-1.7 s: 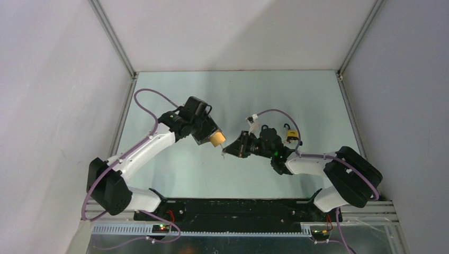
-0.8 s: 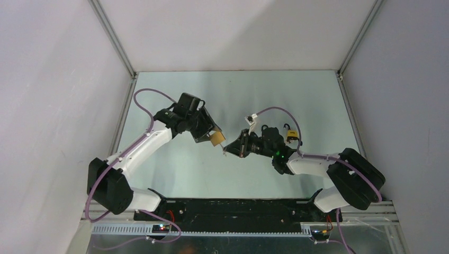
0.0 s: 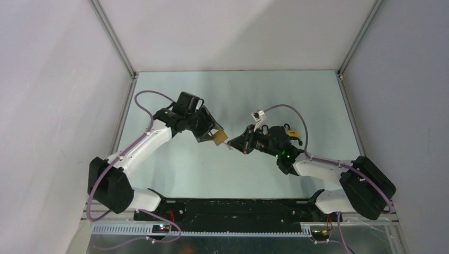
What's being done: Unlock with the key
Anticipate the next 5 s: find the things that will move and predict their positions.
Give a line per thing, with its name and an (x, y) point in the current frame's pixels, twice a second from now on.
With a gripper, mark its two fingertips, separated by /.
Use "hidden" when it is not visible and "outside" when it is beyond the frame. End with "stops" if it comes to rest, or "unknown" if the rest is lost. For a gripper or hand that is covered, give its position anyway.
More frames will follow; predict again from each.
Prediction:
robot's right gripper: (228, 141)/(228, 141) (227, 142)/(227, 142) (225, 140)/(225, 140) (224, 141)/(224, 141) (225, 139)/(225, 139) (225, 139)/(228, 137) (235, 146)/(240, 143) (228, 148)/(233, 145) (230, 144)/(230, 144) (227, 143)/(227, 143) (224, 137)/(224, 137)

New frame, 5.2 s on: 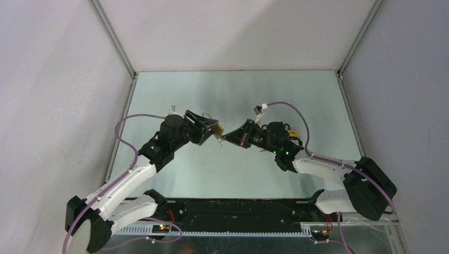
brass padlock with long shackle: (215, 127) (216, 126) (215, 126) (215, 126) (214, 125) (219, 127) (225, 132) (229, 146) (243, 142) (247, 142) (250, 142)
small silver keys on ring: (222, 140) (220, 139) (219, 141) (218, 142) hidden hidden hidden (239, 154) (250, 151) (255, 151) (260, 150)
robot's left gripper: (214, 130)/(217, 121) (215, 122)/(218, 114) (214, 126)/(218, 119) (212, 129)/(217, 121) (211, 129)/(216, 122) (196, 120)/(205, 111) (196, 122)/(207, 113) (167, 129)/(183, 122) (150, 137)/(167, 129) (146, 139)/(164, 131) (112, 141)/(133, 131)
robot's right gripper: (223, 136)/(223, 136) (221, 131)/(221, 131) (223, 134)/(229, 132) (217, 139)/(227, 133) (213, 129)/(215, 129) (221, 129)/(222, 128) (227, 130)/(228, 129) (230, 146)/(232, 146) (245, 141)/(246, 142) (251, 134)/(262, 138) (285, 116)/(304, 118)

